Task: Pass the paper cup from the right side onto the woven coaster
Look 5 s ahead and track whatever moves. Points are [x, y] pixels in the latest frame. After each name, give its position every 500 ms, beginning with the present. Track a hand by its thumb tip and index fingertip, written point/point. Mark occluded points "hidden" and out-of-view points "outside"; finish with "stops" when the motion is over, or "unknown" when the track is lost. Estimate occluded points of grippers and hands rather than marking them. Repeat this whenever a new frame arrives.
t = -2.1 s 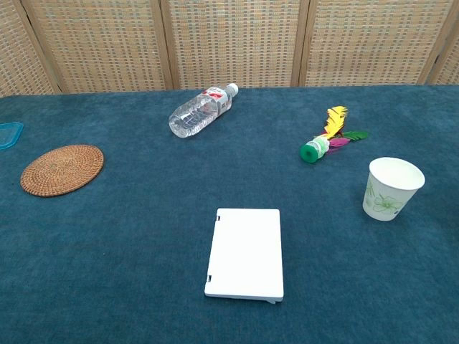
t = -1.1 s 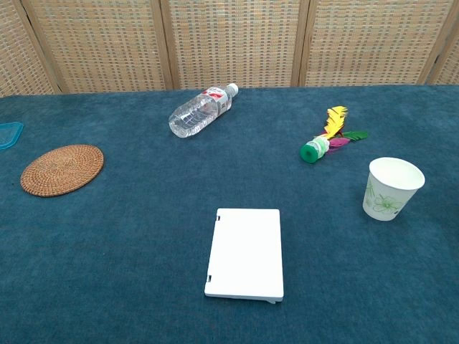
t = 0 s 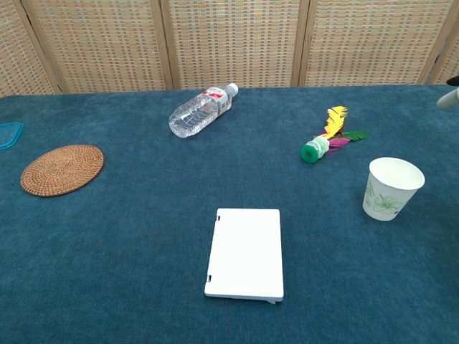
white paper cup with green flower print: [392, 188] [392, 188] [392, 188] [392, 188] [392, 190] [387, 185] [361, 170] [291, 160] [231, 153] [193, 160] [180, 168]
right robot hand: [458, 185]/[438, 105] [446, 192]/[406, 119] [424, 198]/[380, 133] [420, 213]/[378, 155] [406, 211]/[381, 166] [399, 206]/[375, 161] [373, 190]/[351, 147] [304, 179]/[283, 137] [244, 170]/[226, 131] [206, 176]/[189, 137] [197, 185]/[178, 142]

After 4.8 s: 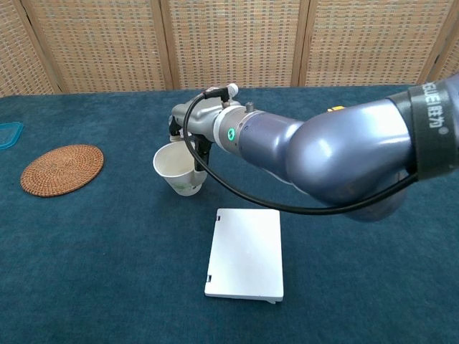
white paper cup with green flower print: [181, 168] [179, 168] [178, 168] [178, 168] [178, 168] [178, 168] [178, 168] [178, 168] [178, 168] [176, 169] [171, 167]
right robot hand: [193, 183]/[177, 145] [204, 186]/[178, 136] [258, 170]/[226, 106] [387, 162]/[358, 75] outside outside outside outside outside outside outside
left robot hand: outside outside outside outside outside [29, 145]/[80, 67] [71, 149]/[128, 86] [123, 166]/[179, 114] [156, 176]/[208, 131] [161, 176]/[197, 142] [156, 172]/[183, 144]

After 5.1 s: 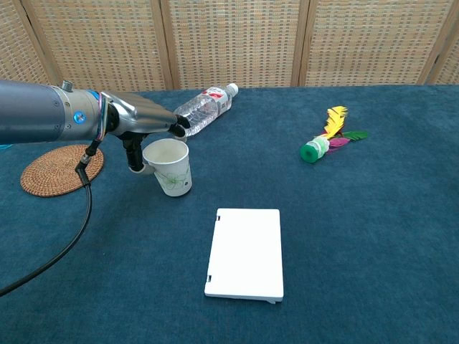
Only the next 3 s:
white paper cup with green flower print: [169, 166] [104, 123] [32, 128] [43, 144] [48, 149] stops
left robot hand: [155, 171]/[181, 143] [89, 128]/[113, 100] [18, 133]/[37, 105] [28, 149]/[53, 118] [31, 150]/[66, 111] [29, 130]/[58, 79] [0, 111]/[30, 52]

